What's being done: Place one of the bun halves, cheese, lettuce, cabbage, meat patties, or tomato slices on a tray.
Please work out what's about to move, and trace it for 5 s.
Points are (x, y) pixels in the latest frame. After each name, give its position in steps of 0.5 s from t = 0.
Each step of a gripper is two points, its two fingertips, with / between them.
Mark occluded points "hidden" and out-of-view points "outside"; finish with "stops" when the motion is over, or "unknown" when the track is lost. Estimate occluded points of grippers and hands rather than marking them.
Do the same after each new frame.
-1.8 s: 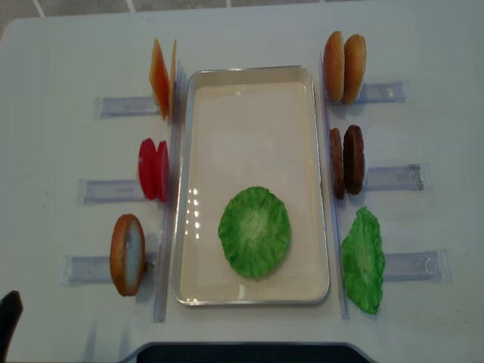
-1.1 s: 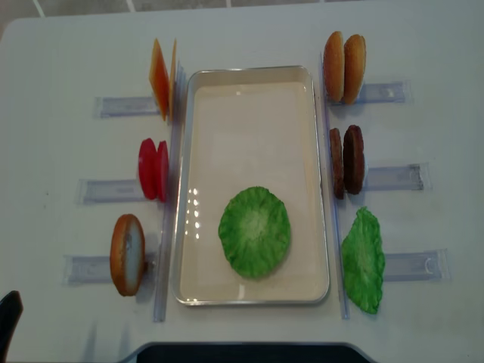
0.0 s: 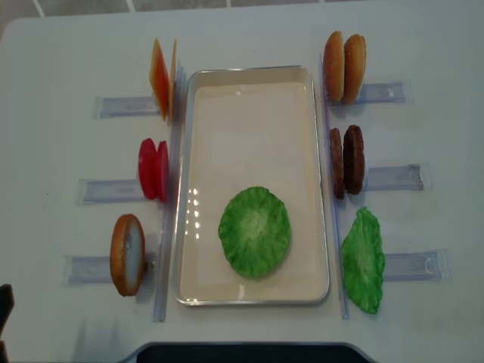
red tomato slice: (162, 171) (162, 171) (162, 171) (162, 171) (162, 171) (162, 171) (162, 171) (162, 171) (157, 178) (181, 189) (205, 199)
black robot gripper: (0, 288)/(9, 285) (15, 240)/(34, 236) (32, 185)/(61, 181) (65, 151)/(100, 148) (114, 157)/(149, 155) (148, 160)/(183, 161) (146, 168)/(180, 171) (151, 173)/(172, 176) (154, 178)/(161, 179) (176, 187)/(182, 189) (198, 197)/(203, 199)

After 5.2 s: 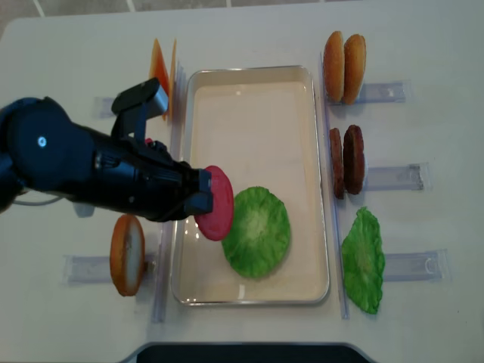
red tomato slice: (214, 203) (246, 212) (263, 218) (269, 224) (270, 223) (267, 227) (263, 229) (259, 231) stops
black robot gripper: (207, 201)/(212, 203) (239, 209)/(244, 210) (256, 216)/(262, 216) (261, 220)/(267, 221) (261, 220)/(268, 221) (254, 217)/(261, 219) (231, 195)/(237, 197) (207, 174)/(214, 175) (91, 175)/(98, 178) (40, 202)/(47, 205) (32, 286)/(41, 284)

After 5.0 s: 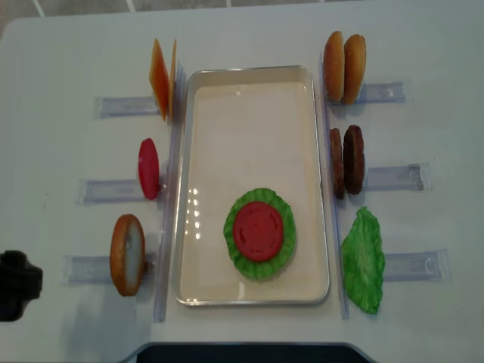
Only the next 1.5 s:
black robot gripper: (32, 286)/(41, 284) (3, 281)/(34, 286) (0, 290)/(8, 289) (0, 290)/(2, 288)

